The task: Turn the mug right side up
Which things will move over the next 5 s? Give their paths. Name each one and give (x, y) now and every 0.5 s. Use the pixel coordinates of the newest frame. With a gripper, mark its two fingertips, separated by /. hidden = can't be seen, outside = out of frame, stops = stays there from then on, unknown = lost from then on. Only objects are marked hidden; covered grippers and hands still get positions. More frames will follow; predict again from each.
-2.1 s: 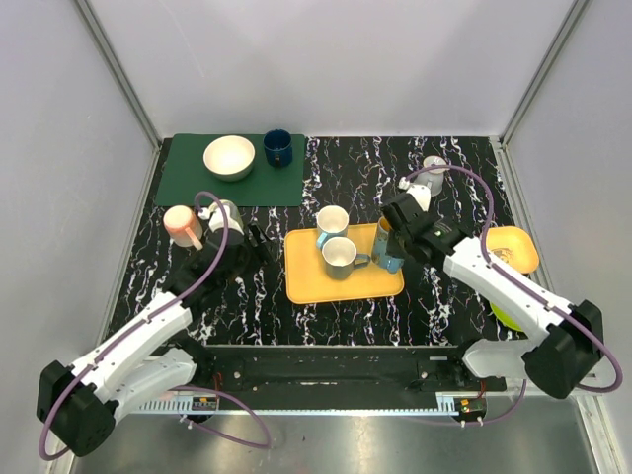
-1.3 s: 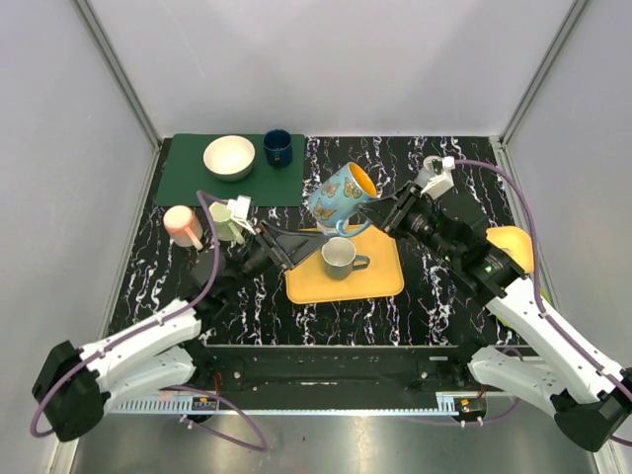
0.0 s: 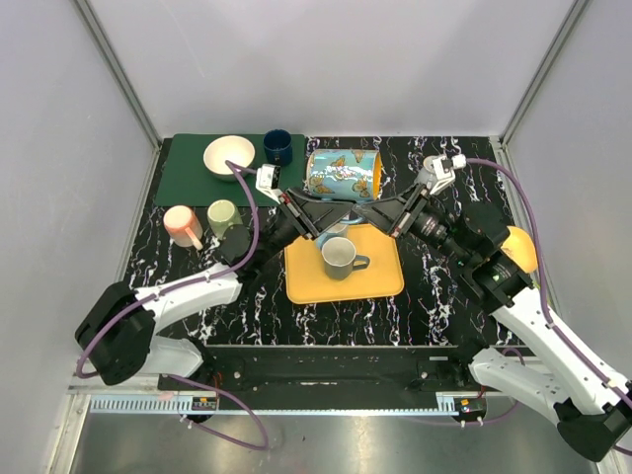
blue butterfly mug: (344, 176) (352, 181) (290, 185) hidden hidden hidden hidden hidden (212, 258) stops
robot's left gripper: (355, 204)/(354, 204) (360, 207)/(359, 208) (305, 199)/(307, 200) (233, 260)/(239, 258) (216, 290)/(222, 288) (218, 281)/(231, 275) (219, 276)/(249, 261) (246, 263)/(276, 255) (253, 264)/(283, 259) stops
robot's right gripper: (354, 206)/(357, 207) (354, 218)/(361, 216) (377, 224)/(395, 220) (380, 225)/(404, 224) (376, 230)/(400, 228) (374, 233)/(398, 231) (366, 235)/(391, 235) (363, 258)/(383, 245) (355, 263)/(370, 247) (355, 270)/(367, 256) (355, 266)/(359, 261)

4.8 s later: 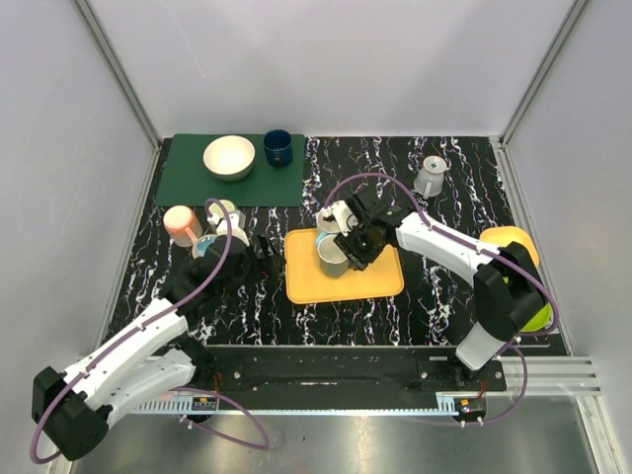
grey mug: (335, 255) (334, 253) (336, 273) (345, 272) (356, 234) (335, 201) (329, 183) (330, 181) (334, 184) (336, 186) (340, 186)
robot's left gripper: (256, 265)/(285, 260) (257, 266)/(286, 262) (257, 271)/(286, 266) (256, 268)/(284, 263) (253, 246)/(279, 241) (294, 230)/(304, 229) (332, 220)/(337, 226) (353, 204)/(355, 208) (354, 205)/(356, 209) (354, 209)/(355, 213) (346, 216)/(346, 216)
robot's right gripper: (354, 268)/(362, 259) (352, 267)/(356, 264) (353, 281)/(356, 277) (357, 272)/(362, 269) (365, 250)/(370, 248) (349, 209)/(350, 211) (352, 191)/(351, 193) (351, 198)/(350, 200) (353, 204)/(353, 205) (355, 210)/(356, 210) (358, 209)/(359, 209)

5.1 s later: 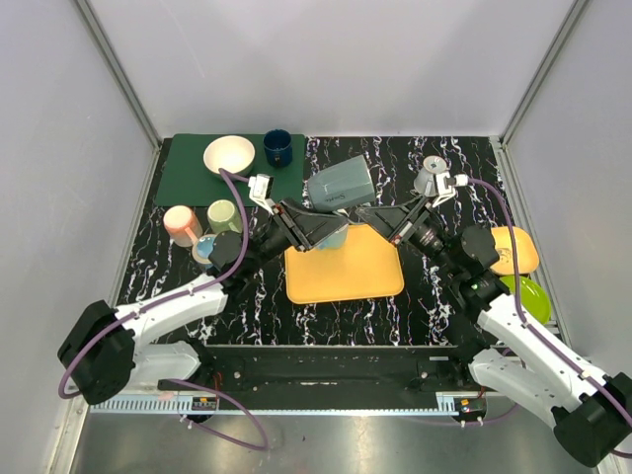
grey mug: (342, 185) (343, 183) (345, 179) (351, 185) (360, 191) (354, 189) (330, 189) (284, 192) hidden (262, 211) (262, 211)
robot's left gripper: (346, 216)/(346, 218) (350, 212)/(350, 215) (356, 208)/(356, 209) (361, 214)/(360, 214) (363, 214)/(363, 214) (358, 210)/(358, 210) (334, 211)/(336, 211) (273, 205)/(276, 205) (265, 213)/(269, 213) (258, 225)/(261, 226) (249, 228)/(268, 228)
robot's right gripper: (359, 209)/(359, 209) (357, 207)/(358, 207) (357, 207)/(358, 208) (363, 215)/(364, 214) (364, 224)/(366, 223) (360, 237)/(366, 231) (375, 237)/(387, 230) (399, 230)/(418, 226) stops

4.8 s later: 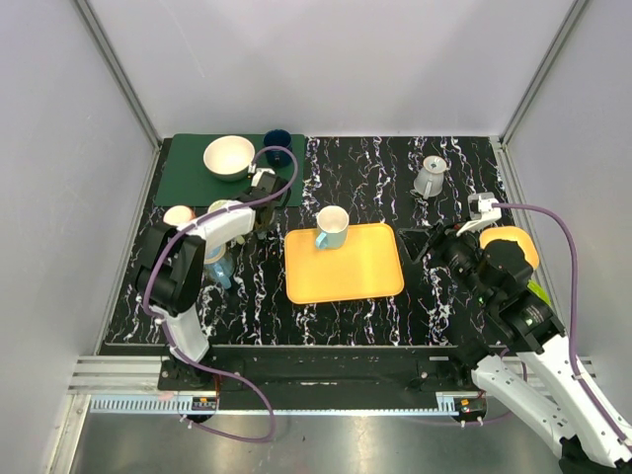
light blue mug: (332, 227) (332, 227) (332, 227) (332, 227) (333, 226) (328, 225) (336, 181) (355, 185) stops
robot's left gripper: (254, 226)/(264, 226) (274, 211)/(296, 214) (301, 226)/(320, 237) (312, 231)/(329, 242) (324, 236)/(327, 238) (319, 240)/(322, 242) (329, 197)/(330, 197) (343, 207)/(343, 207) stops
robot's right gripper: (399, 229)/(418, 227) (399, 229)/(418, 226) (398, 229)/(418, 227) (398, 229)/(418, 226) (398, 230)/(418, 227) (398, 229)/(417, 227) (371, 242)/(386, 237) (347, 233)/(352, 228) (343, 215)/(344, 213) stops

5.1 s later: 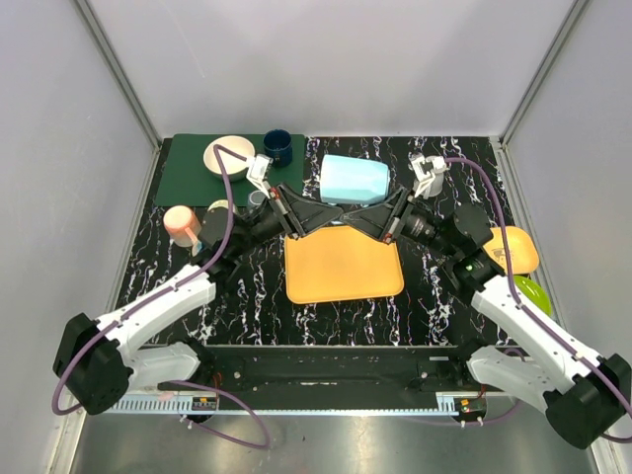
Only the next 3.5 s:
light blue mug: (354, 182) (352, 189) (355, 190) (366, 188) (379, 175) (386, 165) (392, 167) (397, 174)
robot's left gripper: (343, 210)/(344, 211) (341, 216)/(341, 217) (340, 217)/(339, 219) (338, 220)/(332, 225) (311, 242)/(311, 247) (299, 252)/(305, 255) (290, 257)/(301, 260) (291, 255)/(303, 257)
robot's right gripper: (343, 214)/(343, 213) (343, 222)/(344, 220) (345, 223)/(346, 221) (353, 224)/(355, 221) (377, 179)/(382, 179) (384, 178)/(389, 178) (387, 179)/(391, 179) (388, 187)/(401, 189)

